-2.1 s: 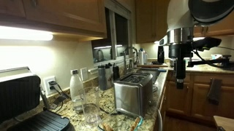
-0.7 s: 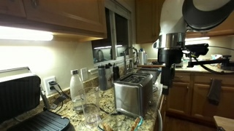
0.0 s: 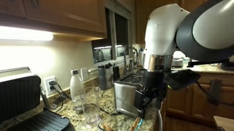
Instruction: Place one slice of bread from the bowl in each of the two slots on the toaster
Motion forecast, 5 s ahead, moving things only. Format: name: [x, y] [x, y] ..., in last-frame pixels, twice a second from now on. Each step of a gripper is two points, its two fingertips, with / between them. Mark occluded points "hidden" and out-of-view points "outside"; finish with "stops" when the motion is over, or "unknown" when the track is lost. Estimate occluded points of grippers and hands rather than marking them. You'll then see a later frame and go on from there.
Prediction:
gripper: [157, 108]/[142, 117] [152, 105]/[134, 111] [148, 105]/[129, 109] [145, 109]/[126, 113] [149, 107]/[130, 110] [152, 109]/[133, 112] [151, 109]/[131, 111] [150, 110]/[130, 111] [140, 120]/[120, 119] [138, 124]/[118, 123] [138, 124]/[120, 122]

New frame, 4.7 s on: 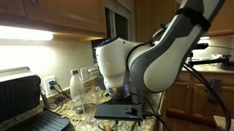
slice of bread: [135, 125] [132, 126] [130, 126] [128, 124] [127, 120] [128, 103] [130, 85] [133, 74] [137, 68] [140, 69] [139, 73]
gripper: [138, 124]/[118, 123] [136, 124]/[122, 123] [132, 124]/[127, 124] [130, 123]/[127, 122] [129, 112]/[126, 112] [132, 98]/[129, 98] [134, 80]/[131, 80] [134, 67]/[132, 66] [139, 63]/[137, 63] [143, 64]/[141, 64] [141, 69]/[139, 69]

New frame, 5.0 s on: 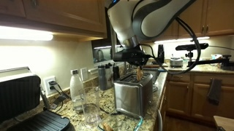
slice of bread: [139, 73] [138, 76] [138, 80] [138, 82] [138, 82] [138, 82] [138, 82] [138, 82] [138, 82] [138, 82] hidden
gripper: [141, 69]/[139, 69] [140, 72]/[138, 71] [141, 74]/[136, 74] [143, 74]/[132, 73] [141, 71]/[127, 71] [138, 70]/[122, 71] [140, 72]/[123, 76] [143, 72]/[127, 77] [139, 77]/[123, 83] [135, 85]/[120, 91] [133, 95]/[119, 103]

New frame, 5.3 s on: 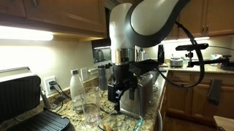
slice of bread: [108, 128] [108, 128] [108, 128] [108, 128] [108, 128] [109, 129] [110, 128] [111, 127] [111, 115] [111, 103] [111, 91]
gripper: [131, 100]/[118, 110] [126, 107]/[114, 119] [122, 111]/[110, 124] [119, 117]/[106, 129] [117, 121]/outside [114, 124]/outside [109, 126]/[106, 129] [109, 124]/[107, 126] [108, 112]/[106, 113] [107, 97]/[105, 98] [111, 85]/[108, 86]

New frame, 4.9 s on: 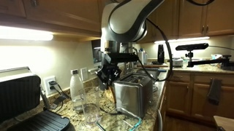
slice of bread: [110, 95] [114, 82] [119, 77] [123, 72] [126, 72] [128, 73] [131, 74] [130, 75] [129, 76] hidden hidden
gripper: [109, 89]/[107, 89] [114, 77]/[111, 77] [119, 71]/[116, 71] [124, 67]/[121, 67] [130, 68]/[127, 68] [131, 70]/[129, 69] [132, 69]/[130, 69] [132, 68]/[130, 68] [130, 71]/[128, 70] [132, 74]/[128, 73] [135, 74]/[125, 71]

